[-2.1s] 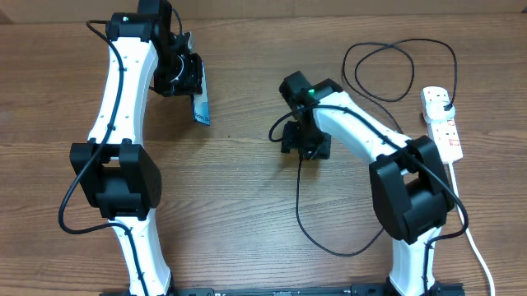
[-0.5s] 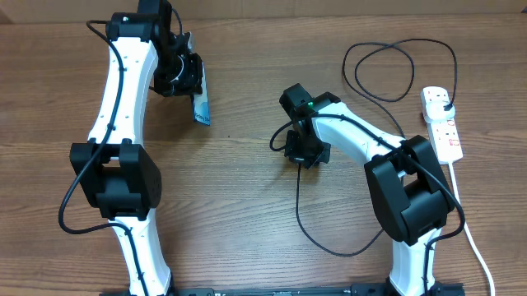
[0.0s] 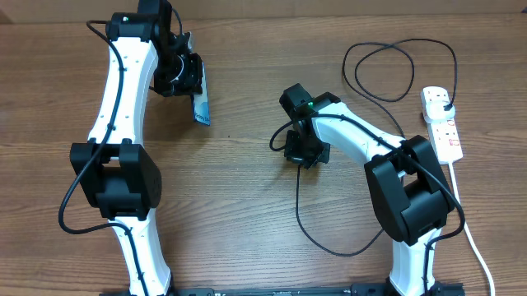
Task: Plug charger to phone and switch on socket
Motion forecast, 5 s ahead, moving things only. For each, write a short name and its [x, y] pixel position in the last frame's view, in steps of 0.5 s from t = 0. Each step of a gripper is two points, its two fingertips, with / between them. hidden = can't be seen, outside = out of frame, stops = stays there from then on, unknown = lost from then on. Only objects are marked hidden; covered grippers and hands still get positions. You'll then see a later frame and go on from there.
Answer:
Galaxy smartphone with blue screen: [200, 92] [212, 84] [250, 49] [262, 56] [266, 57] [266, 57] [265, 57] [263, 58] [261, 103] [260, 124] [259, 127]
black charging cable connector: [300, 155] [295, 153] [270, 116] [267, 113] [266, 107] [266, 105] [266, 105] [263, 105] [258, 144] [262, 160] [264, 161]
robot's left gripper: [200, 92]/[201, 92] [212, 84]/[212, 84] [249, 47]/[249, 47] [266, 59]/[266, 59] [266, 58]/[266, 58] [267, 58]/[267, 58] [266, 58]/[266, 58] [263, 60]/[263, 59] [258, 103]/[258, 103] [260, 124]/[260, 124] [254, 131]/[261, 128]
robot's right gripper: [301, 162]/[304, 162] [297, 160]/[297, 160] [274, 123]/[274, 123] [267, 126]/[267, 126] [269, 118]/[269, 118] [271, 116]/[271, 116] [270, 114]/[270, 114] [264, 110]/[273, 109] [320, 114]/[360, 126] [328, 114]/[367, 128] [328, 113]/[367, 127]

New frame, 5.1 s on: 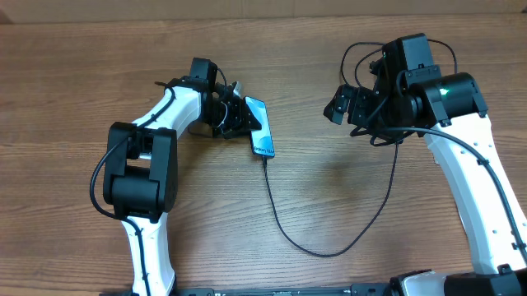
robot's left gripper: [251, 133]/[261, 127] [235, 137]/[253, 131] [148, 56]/[195, 49] [145, 59]/[192, 52] stops
robot's right gripper: [328, 113]/[368, 127] [336, 112]/[377, 126] [428, 97]/[463, 126] [464, 109]/[501, 135] [475, 123]/[508, 149] [463, 123]/[489, 150] [457, 123]/[484, 149] [452, 124]/[480, 150] [466, 124]/[492, 151] [459, 121]/[486, 148] [456, 124]/[483, 150]

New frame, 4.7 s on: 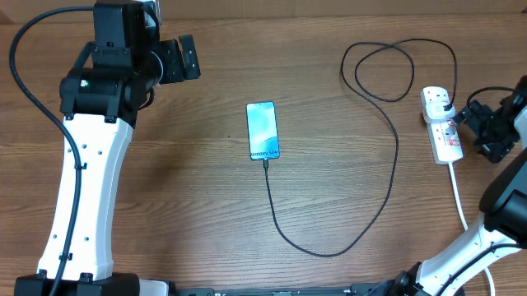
robot's right gripper: [457, 123]/[484, 150] [455, 123]/[480, 150] [458, 124]/[484, 151] [455, 124]/[482, 150] [452, 124]/[479, 150] [475, 110]/[505, 138] [462, 124]/[490, 150] [455, 122]/[483, 148] [455, 122]/[483, 148] [452, 124]/[480, 150] [469, 118]/[500, 145]

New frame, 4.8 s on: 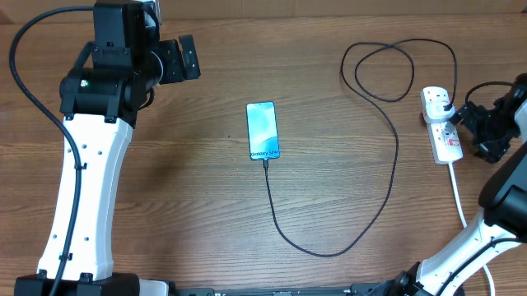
robot's right gripper: [452, 127]/[479, 153] [495, 105]/outside [449, 121]/[493, 151] [436, 153]/[480, 183] [437, 153]/[481, 183] [430, 151]/[480, 173] [407, 154]/[450, 166] [383, 162]/[425, 165] [371, 167]/[413, 163] stops

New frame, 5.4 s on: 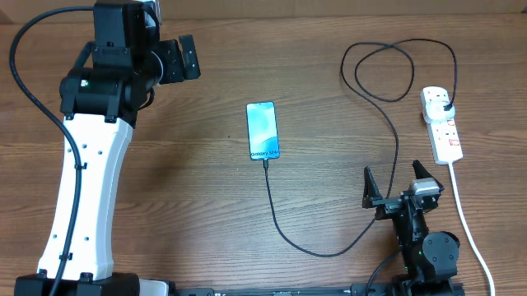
robot's left gripper: [145, 59]/[192, 52] [145, 59]/[192, 52] [146, 66]/[193, 59] [142, 140]/[189, 134] [142, 157]/[188, 160] [137, 165]/[182, 165] [137, 176]/[180, 172] stops

